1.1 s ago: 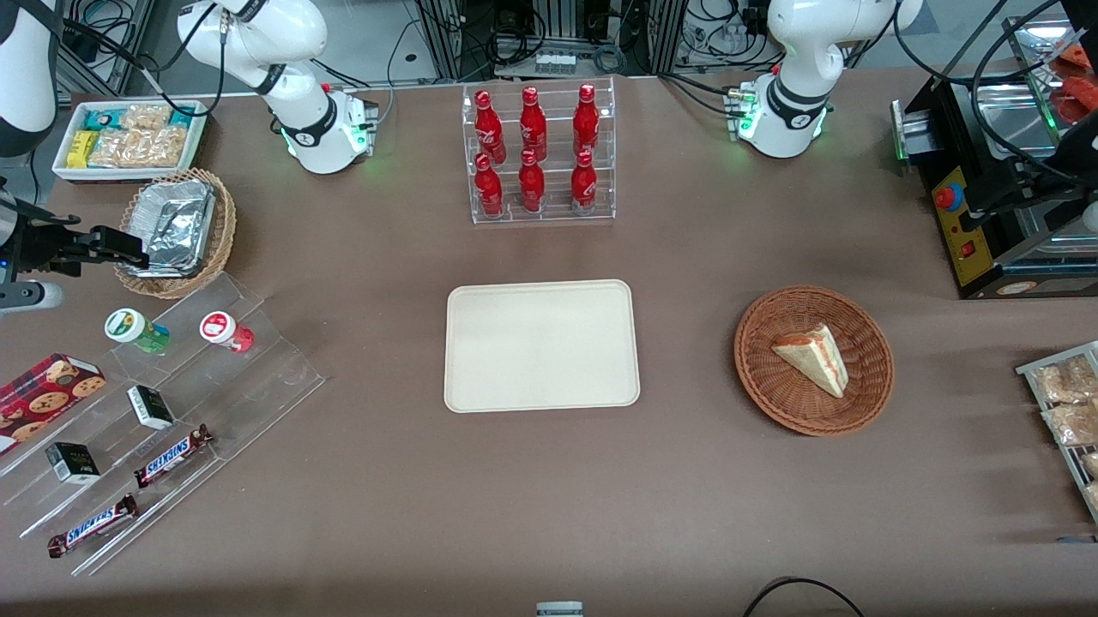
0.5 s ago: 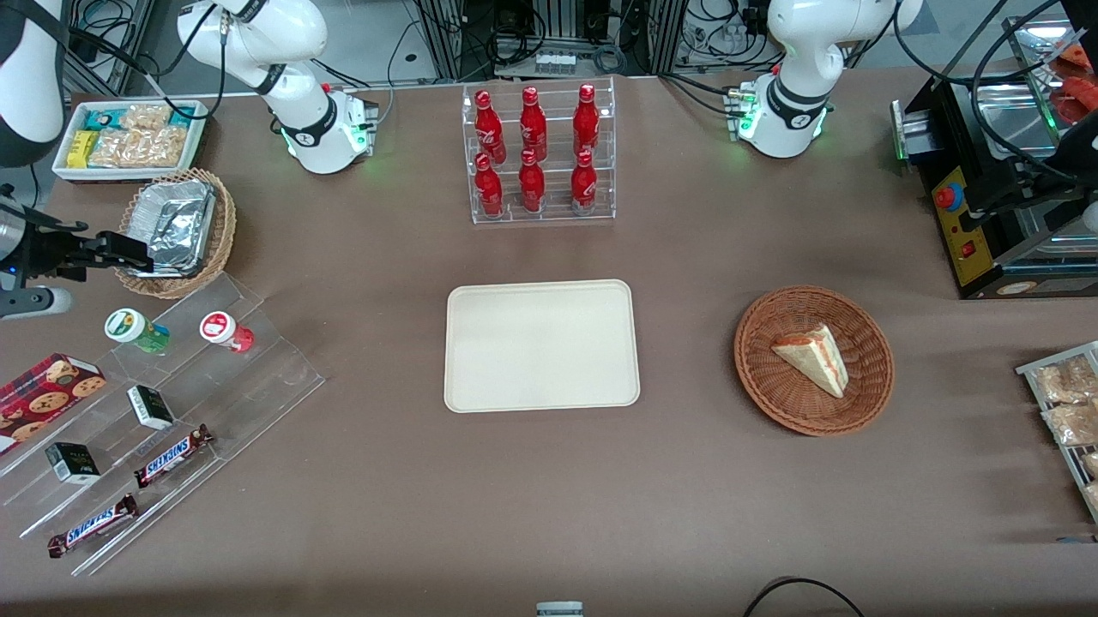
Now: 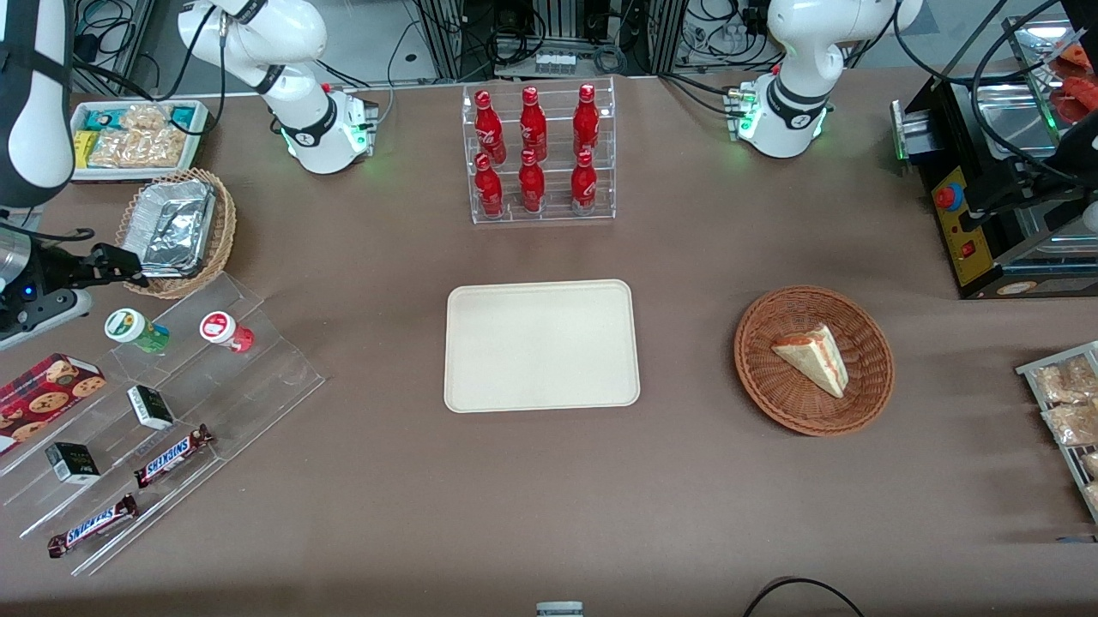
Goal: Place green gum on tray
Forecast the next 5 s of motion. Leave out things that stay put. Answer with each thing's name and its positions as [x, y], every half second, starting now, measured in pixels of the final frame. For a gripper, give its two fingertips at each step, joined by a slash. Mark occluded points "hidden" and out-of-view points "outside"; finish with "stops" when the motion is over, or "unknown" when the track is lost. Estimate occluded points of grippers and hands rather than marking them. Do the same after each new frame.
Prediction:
green gum bottle with white lid: [135, 329] [135, 329] [135, 329] [135, 329] [135, 329] [144, 330] [199, 334] [303, 336] [393, 338] hidden hidden
gripper: [89, 309]/[144, 283] [83, 335]/[129, 298] [92, 339]/[136, 302] [105, 345]/[147, 310] [117, 342]/[144, 319] [111, 343]/[139, 318] [165, 344]/[196, 322] [282, 342]/[312, 325] [380, 340]/[411, 330] [470, 336]/[500, 332] [509, 330]/[538, 330]

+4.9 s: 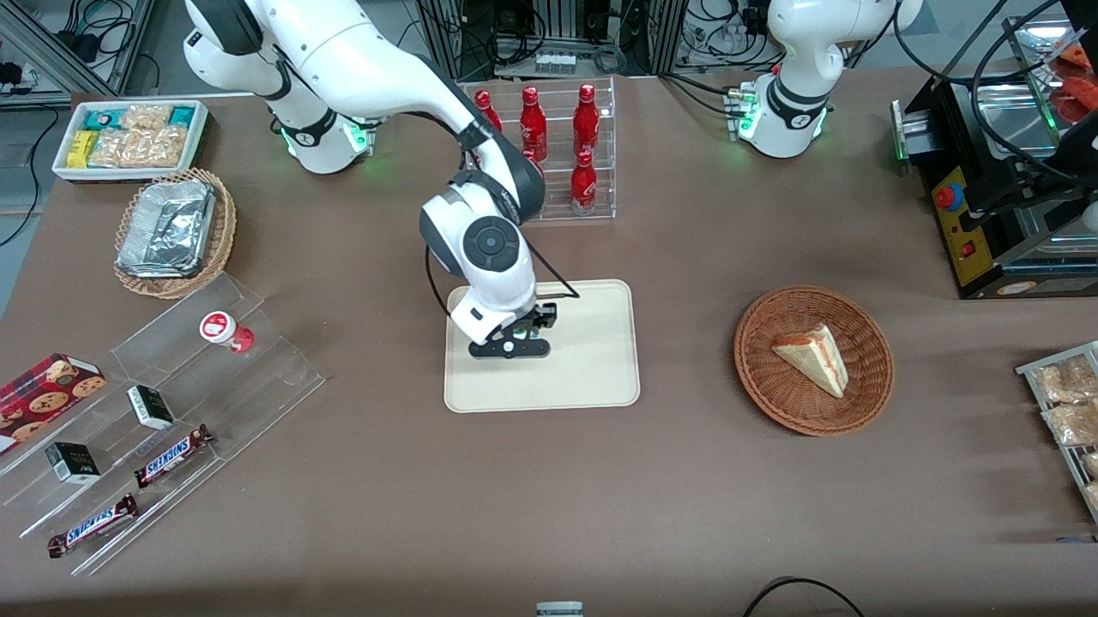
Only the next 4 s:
gripper: [506, 330]/[535, 329] [521, 333]/[549, 333] [519, 336]/[555, 335] [516, 337]/[561, 335] [494, 319]/[542, 311] [438, 299]/[491, 286] [355, 310]/[410, 295] [240, 311]/[298, 304] [155, 298]/[213, 292]

